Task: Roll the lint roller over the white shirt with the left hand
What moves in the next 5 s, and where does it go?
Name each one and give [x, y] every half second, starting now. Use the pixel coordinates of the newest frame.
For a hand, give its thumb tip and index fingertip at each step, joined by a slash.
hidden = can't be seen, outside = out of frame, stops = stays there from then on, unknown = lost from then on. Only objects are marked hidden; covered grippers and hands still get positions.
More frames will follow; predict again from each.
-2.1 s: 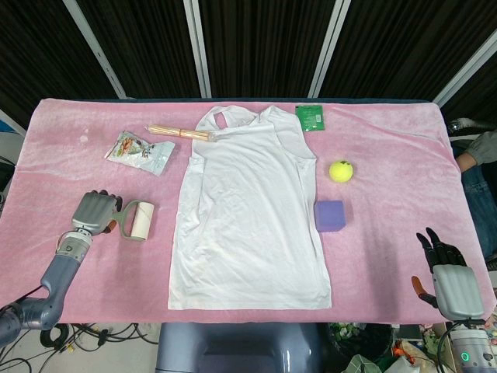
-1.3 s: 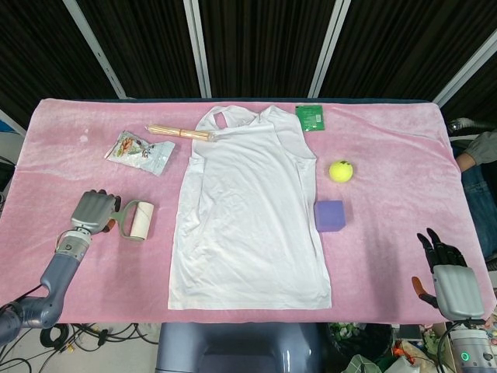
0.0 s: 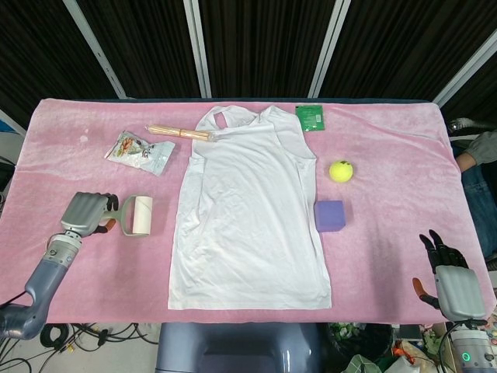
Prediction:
green-handled lint roller: [119, 215] [152, 204] [190, 208] [192, 216] [202, 218] [220, 219] [236, 222] [252, 224] [254, 225] [225, 221] [196, 217]
left robot hand: [114, 220]/[116, 209] [147, 208]/[148, 197] [185, 212]/[188, 201] [186, 220]/[190, 209] [199, 221]/[203, 211] [216, 222]/[222, 211] [232, 225]/[238, 214] [248, 228]/[255, 217] [249, 228]/[257, 218] [220, 225]/[227, 215] [191, 222]/[198, 212]

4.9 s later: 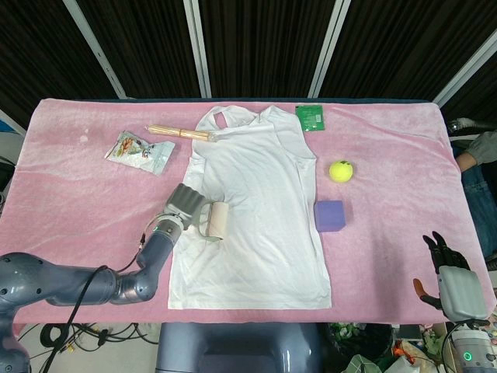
green-handled lint roller: [196, 218] [196, 217] [223, 222] [241, 224] [247, 224] [219, 220] [179, 214] [168, 208] [138, 206] [128, 217] [129, 219]
left robot hand: [190, 222]/[198, 212] [192, 221]/[200, 211] [220, 225]/[228, 215] [240, 228]/[248, 218] [246, 228]/[254, 218] [216, 223]/[224, 213] [176, 217]/[183, 207] [163, 213]/[171, 201] [133, 211]/[137, 199] [123, 222]/[127, 210] [118, 227]/[128, 205]

